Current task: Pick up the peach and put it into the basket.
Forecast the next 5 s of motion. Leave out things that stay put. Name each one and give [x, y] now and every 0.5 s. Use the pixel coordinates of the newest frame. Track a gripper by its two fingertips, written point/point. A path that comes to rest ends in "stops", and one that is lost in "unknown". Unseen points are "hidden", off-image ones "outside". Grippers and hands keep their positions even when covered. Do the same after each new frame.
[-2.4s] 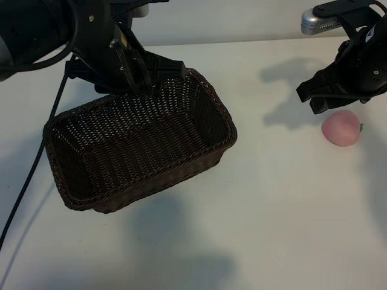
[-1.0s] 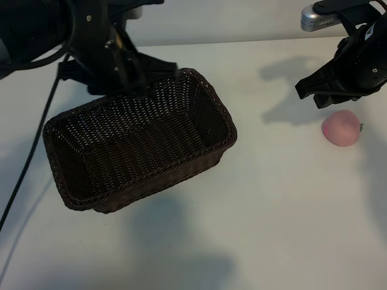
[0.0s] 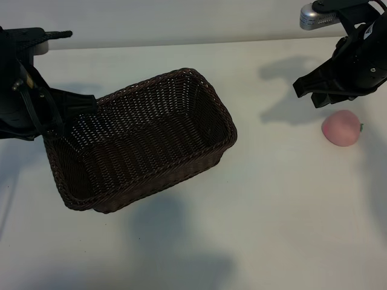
dark brown wicker basket: [140, 140] [140, 140] [140, 140] [140, 140] [140, 140] [142, 141] [151, 144] [157, 140] [172, 150] [172, 119] [187, 117]
robot's left gripper: [34, 131]/[66, 127] [33, 129]/[65, 122] [45, 166]/[79, 155] [38, 165]/[69, 151] [65, 183]/[94, 170] [72, 185]/[95, 175] [75, 182]/[95, 173] [82, 161]/[100, 152] [97, 153]/[112, 144] [95, 117]/[110, 108] [115, 104]/[129, 95]
robot's right gripper: [316, 102]/[329, 98] [314, 103]/[327, 99] [314, 104]/[328, 100] [314, 105]/[327, 102] [313, 106]/[327, 102] [313, 106]/[326, 102] [312, 106]/[326, 102] [312, 106]/[325, 103] [312, 107]/[325, 104] stops

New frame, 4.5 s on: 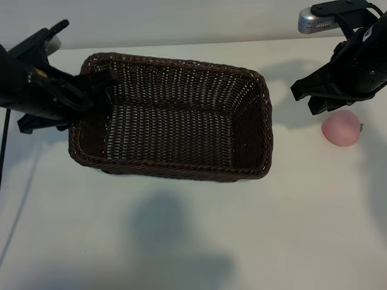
dark brown wicker basket: [172, 118] [188, 117] [203, 116] [208, 119] stops
robot's left gripper: [95, 116]/[110, 107] [116, 104]/[130, 95] [138, 115]/[151, 107] [141, 125]/[153, 116] [139, 128]/[157, 116] [124, 111]/[149, 98] [69, 84]/[101, 80] outside/[19, 61] outside outside outside

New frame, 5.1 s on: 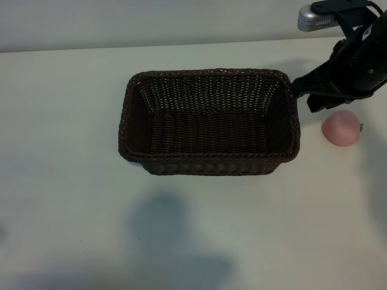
pink peach: [342, 128] [342, 128] [342, 128] [342, 128] [342, 128] [342, 128] [342, 129] [350, 107] [352, 76] [313, 78] [261, 98]
robot's right gripper: [311, 107]/[325, 104] [311, 107]/[325, 104] [311, 103]/[324, 99] [316, 93]/[329, 89] [329, 102]/[354, 96] [331, 121]/[357, 116] [332, 128]/[344, 126] [348, 121]/[350, 121] [371, 59]/[373, 59] [311, 71]/[314, 70] [255, 87]/[258, 86]

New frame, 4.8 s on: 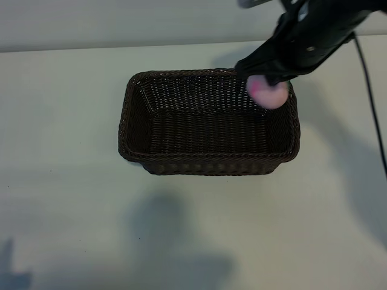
pink peach: [268, 90] [246, 114] [231, 130] [227, 132] stops
robot's right gripper: [271, 78]/[273, 77] [236, 109]/[238, 108] [232, 122]/[234, 121] [218, 117]/[240, 106] [236, 67]/[259, 56] [357, 35]/[384, 31] outside outside outside outside outside

